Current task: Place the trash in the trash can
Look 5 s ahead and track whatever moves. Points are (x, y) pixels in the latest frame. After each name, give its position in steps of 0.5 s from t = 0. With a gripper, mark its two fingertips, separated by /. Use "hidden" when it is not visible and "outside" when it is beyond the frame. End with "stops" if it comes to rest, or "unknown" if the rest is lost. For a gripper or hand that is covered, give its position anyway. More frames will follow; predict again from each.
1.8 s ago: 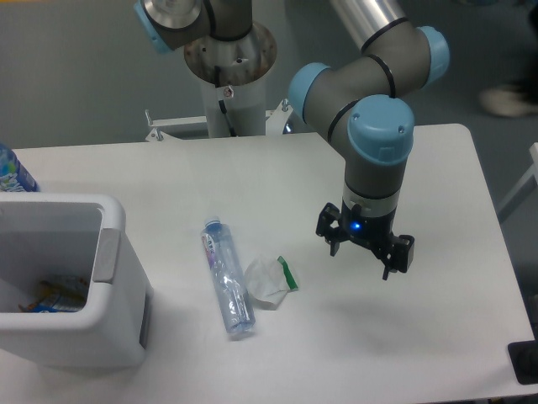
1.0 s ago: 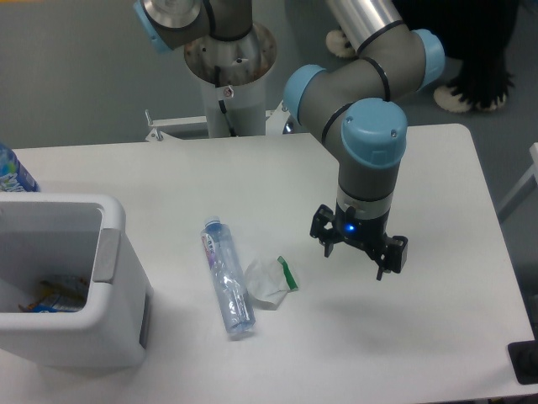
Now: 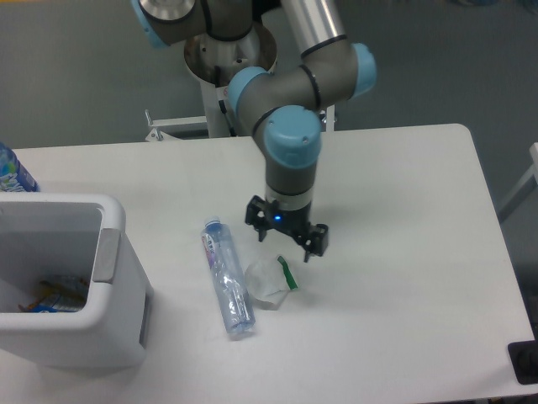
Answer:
white and green plastic wrapper: (271, 281) (271, 281) (271, 281) (271, 283) (271, 289) (269, 301) (253, 306) (223, 296) (169, 278) (90, 252) (63, 280)
gripper: (305, 255)/(264, 236) (287, 268)/(249, 247) (279, 270)/(256, 259) (268, 267)/(267, 266) (268, 268)/(268, 268) (276, 286)/(276, 286) (253, 283)/(253, 283) (229, 269)/(229, 269) (178, 251)/(178, 251) (100, 212)/(98, 212) (76, 215)/(24, 190)

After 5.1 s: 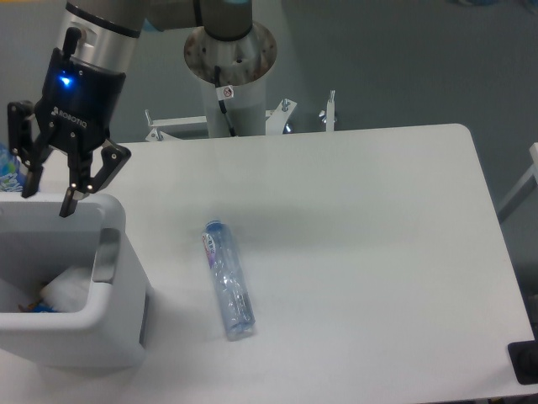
white and green plastic wrapper: (67, 290) (61, 283) (58, 279) stops
clear plastic bottle: (228, 279) (228, 279) (228, 279) (228, 279) (228, 279) (228, 279) (229, 279) (235, 278) (236, 278) (235, 284) (239, 300)
gripper: (81, 213)/(19, 184) (115, 242)/(48, 213) (254, 286)/(191, 272) (282, 313)/(227, 309) (275, 315)/(223, 313) (267, 312)/(219, 308) (256, 312)/(210, 308) (251, 313)/(216, 311) (245, 316)/(222, 315) (249, 318)/(226, 317) (261, 340)/(234, 341)

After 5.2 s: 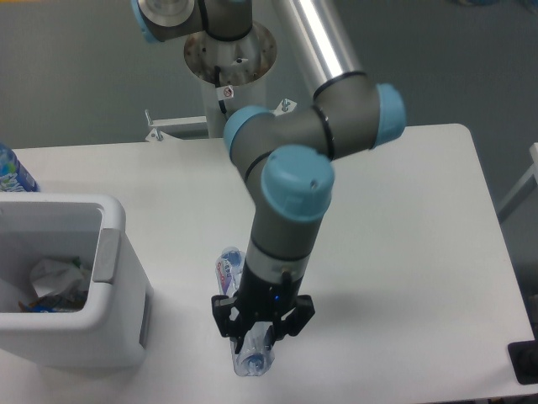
clear plastic bottle: (243, 311) (200, 293) (156, 276) (99, 261) (18, 260) (27, 283) (64, 297) stops
gripper: (270, 349)/(241, 349) (246, 338)/(213, 334) (193, 315)/(153, 300) (112, 280)/(69, 258) (5, 278)/outside outside (41, 289)/outside (250, 279)/(188, 249) (340, 278)/(281, 268) (345, 256)/(294, 243) (321, 255)/(277, 234)

